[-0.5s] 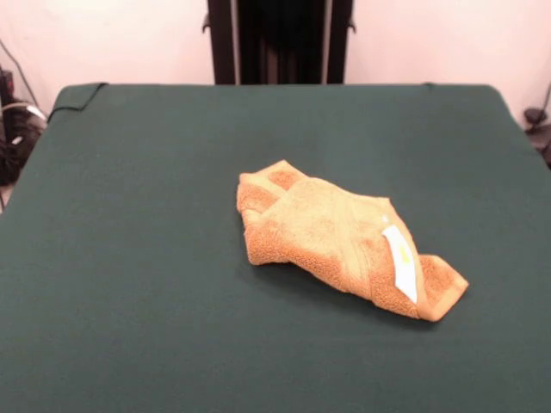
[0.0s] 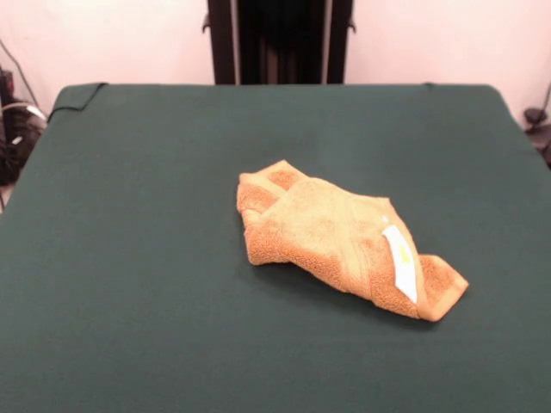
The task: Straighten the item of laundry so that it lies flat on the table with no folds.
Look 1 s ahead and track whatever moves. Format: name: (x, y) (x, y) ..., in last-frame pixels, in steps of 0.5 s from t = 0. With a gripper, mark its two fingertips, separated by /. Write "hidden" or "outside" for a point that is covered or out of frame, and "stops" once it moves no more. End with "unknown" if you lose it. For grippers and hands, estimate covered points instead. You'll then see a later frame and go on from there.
gripper: outside (357, 27)/(330, 28) (346, 55)/(321, 56)

